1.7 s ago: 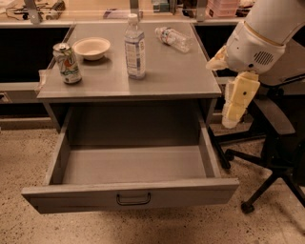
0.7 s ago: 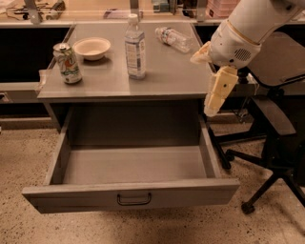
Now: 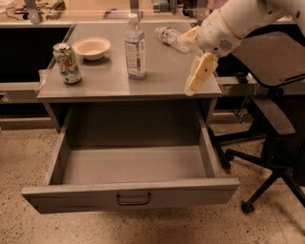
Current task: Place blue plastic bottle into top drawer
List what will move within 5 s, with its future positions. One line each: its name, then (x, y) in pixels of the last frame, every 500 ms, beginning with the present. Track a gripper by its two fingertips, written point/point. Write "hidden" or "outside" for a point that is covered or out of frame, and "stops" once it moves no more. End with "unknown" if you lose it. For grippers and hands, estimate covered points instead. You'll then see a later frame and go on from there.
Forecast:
clear plastic bottle with blue label: (135, 48) (135, 48) (135, 48) (135, 48) (135, 48) (135, 48) (135, 48) (135, 48) (134, 47) (134, 47) (123, 48)
robot gripper with yellow fingers: (188, 93)/(179, 40) (183, 90)/(177, 38) (172, 80)/(175, 31) (157, 68)/(171, 24) (149, 65)/(166, 25) (142, 63)/(161, 26) (127, 60)/(149, 26) (119, 57)/(140, 30) (119, 53)/(135, 32) (120, 50)/(131, 35) (109, 51)/(120, 36)

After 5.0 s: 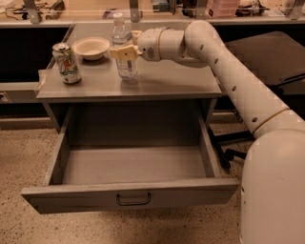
clear plastic bottle with blue label: (123, 48) (101, 55) (92, 68) (91, 83) (91, 100) (92, 118) (93, 136) (97, 138) (107, 138) (110, 136) (110, 136)
robot gripper with yellow fingers: (109, 51)/(120, 36) (83, 59)/(88, 44) (74, 72)/(79, 56) (72, 87)/(80, 70) (73, 104)/(82, 87) (76, 123)/(84, 105) (78, 142)/(86, 123) (82, 144)/(90, 125) (92, 145)/(99, 125) (96, 144)/(103, 124) (98, 147)/(106, 120)

